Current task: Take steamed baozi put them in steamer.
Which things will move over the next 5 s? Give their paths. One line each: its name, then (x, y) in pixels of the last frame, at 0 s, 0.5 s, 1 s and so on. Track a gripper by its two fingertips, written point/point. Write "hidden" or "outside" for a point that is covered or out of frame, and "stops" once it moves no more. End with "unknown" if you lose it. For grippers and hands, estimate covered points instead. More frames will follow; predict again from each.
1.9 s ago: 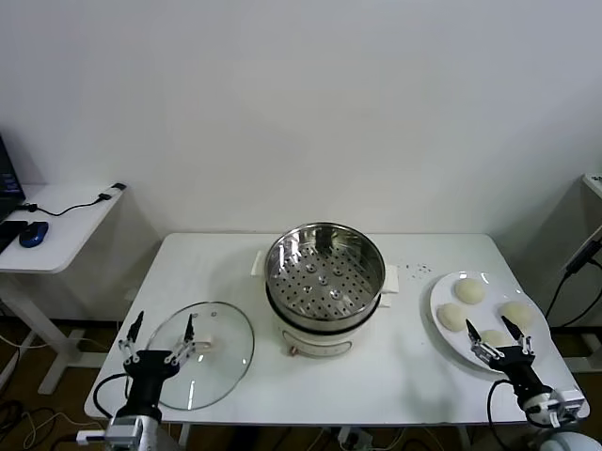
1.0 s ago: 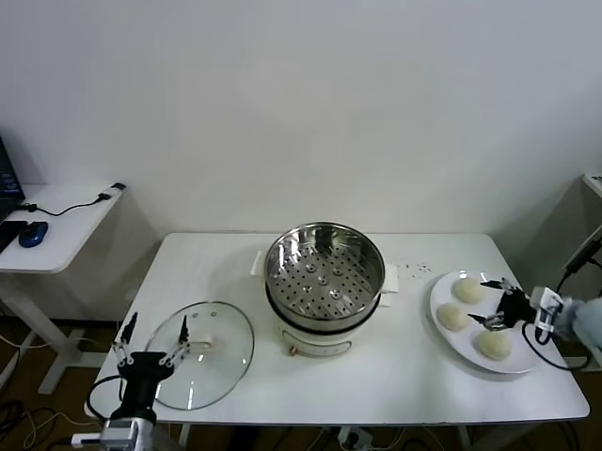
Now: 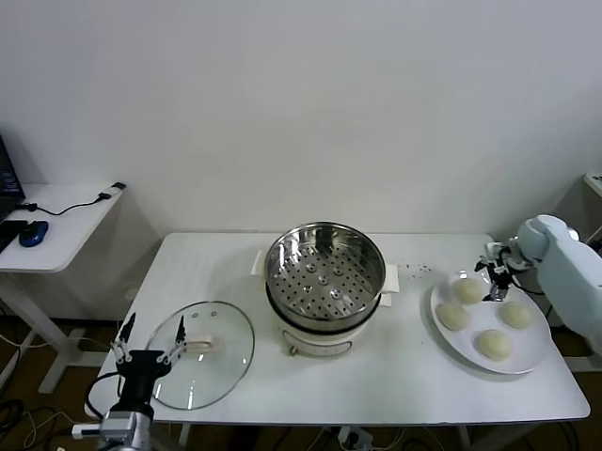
white baozi: (469, 290) (469, 290) (468, 288) (468, 287) (416, 229) (372, 219) (332, 241) (325, 252) stops
robot's left gripper: (133, 312)/(180, 314) (129, 315)/(176, 316) (128, 316)/(175, 317) (126, 318)/(173, 319) (127, 320)/(174, 322) (126, 325)/(174, 327) (127, 328)/(174, 329) (129, 326)/(176, 327) (132, 325)/(179, 326) (134, 320)/(181, 322) (136, 322)/(183, 324)
robot's right gripper: (473, 274)/(480, 303) (467, 279)/(474, 307) (466, 283)/(472, 306) (464, 271)/(471, 291) (397, 209)/(415, 226) (326, 218)/(352, 223) (313, 248)/(337, 248) (311, 259)/(341, 258) (316, 245)/(350, 248) (373, 216)/(396, 244) (450, 263)/(461, 295)

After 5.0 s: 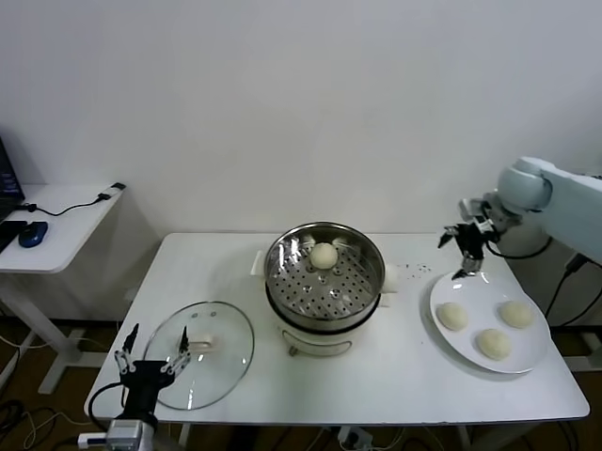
white baozi: (452, 317) (452, 317) (452, 317) (451, 317) (451, 308) (419, 237) (337, 221) (298, 261) (293, 282) stops
robot's left gripper: (136, 322)/(183, 324) (133, 326)/(180, 327) (132, 329)/(179, 330) (132, 331)/(179, 331) (134, 332)/(180, 333) (141, 332)/(188, 334) (142, 329)/(189, 332) (138, 334)/(185, 336) stops
robot's right gripper: (450, 263)/(461, 295) (461, 298)/(472, 329) (449, 303)/(459, 333) (449, 309)/(456, 333) (447, 293)/(453, 315) (400, 222)/(403, 244) (324, 223)/(327, 245) (296, 262)/(300, 284) (293, 274)/(297, 301) (302, 260)/(308, 290) (370, 241)/(378, 272)

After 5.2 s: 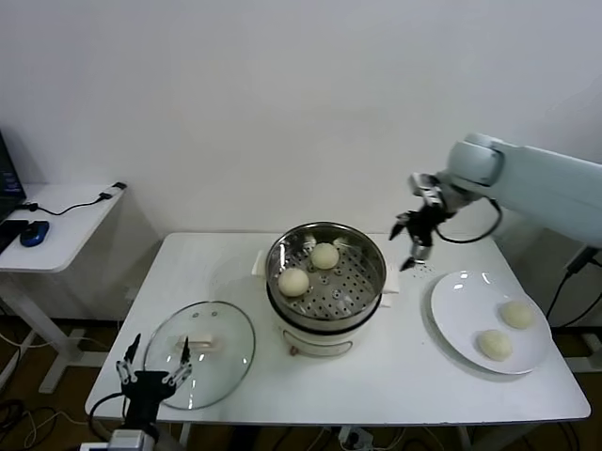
white baozi: (494, 344) (494, 344) (494, 344) (494, 344) (496, 342) (476, 295) (428, 286) (374, 290) (330, 294) (325, 304) (324, 307)
robot's right gripper: (412, 250)/(422, 282) (473, 301)/(485, 334) (490, 326)/(504, 360) (489, 333)/(502, 363) (492, 335)/(502, 357) (466, 284)/(482, 303) (380, 220)/(403, 231) (335, 264)/(360, 268) (314, 302)/(340, 303) (309, 314)/(340, 314) (308, 288)/(345, 292)

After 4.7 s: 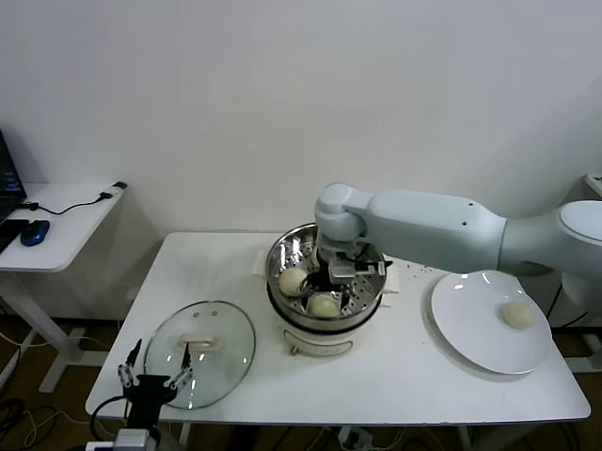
white baozi: (516, 315) (516, 315) (516, 315) (516, 315) (516, 315) (516, 315) (516, 315) (514, 307) (488, 270) (429, 235) (376, 245)
robot's left gripper: (140, 337)/(186, 340) (141, 337)/(187, 340) (143, 333)/(189, 337) (138, 337)/(185, 340) (138, 340)/(185, 343) (141, 340)/(188, 344) (140, 340)/(186, 344) (139, 341)/(186, 344) (146, 338)/(192, 342) (162, 331)/(208, 336) (169, 326)/(214, 332)
robot's right gripper: (307, 309)/(344, 309) (315, 262)/(350, 275) (415, 236)/(432, 267) (488, 267)/(501, 298) (518, 300)/(530, 331) (512, 301)/(522, 332) (515, 304)/(524, 332) (517, 304)/(523, 326) (488, 257)/(491, 278) (410, 205)/(412, 225) (361, 230)/(364, 251)

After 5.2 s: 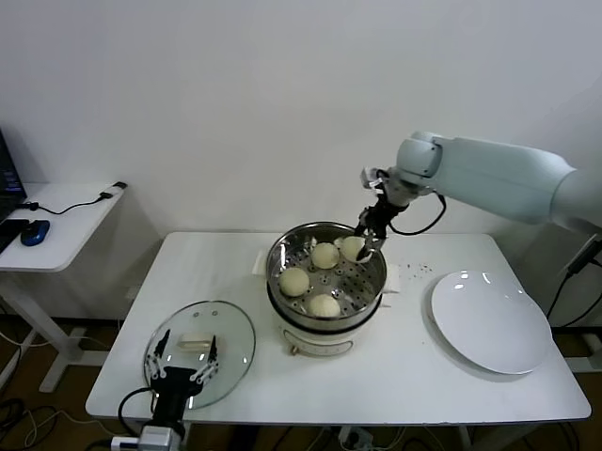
white baozi: (355, 249) (352, 272) stops
robot's left gripper: (168, 328)/(213, 333) (168, 329)/(212, 334) (168, 328)/(212, 333) (168, 325)/(212, 331) (162, 323)/(206, 330) (162, 325)/(205, 336) (157, 319)/(187, 342) (181, 329)/(188, 355) (190, 327)/(200, 351) (188, 317)/(198, 340) (189, 306)/(200, 328)
robot's right gripper: (355, 246)/(359, 266) (352, 269)/(357, 288) (352, 266)/(360, 295) (358, 246)/(364, 276) (370, 226)/(368, 259) (381, 224)/(363, 253) (422, 238)/(394, 255) (465, 264)/(433, 273) (481, 271)/(448, 279) (488, 278)/(454, 285) (490, 282)/(456, 289)

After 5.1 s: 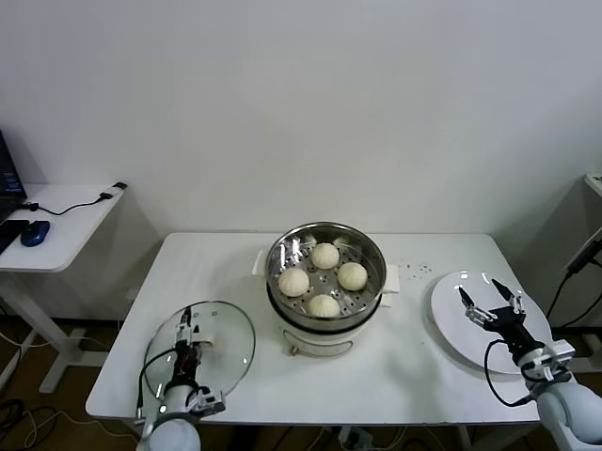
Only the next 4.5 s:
round glass lid: (199, 355) (195, 348) (176, 328) (150, 301) (204, 268) (285, 260) (312, 264) (328, 268) stops
robot's left gripper: (190, 306)/(199, 326) (192, 310)/(194, 316) (173, 299)/(175, 301) (148, 259)/(149, 262) (198, 213)/(199, 216) (282, 217)/(282, 220) (321, 224)/(321, 226) (329, 230)/(329, 233) (326, 232)/(326, 234) (325, 234)/(325, 236)

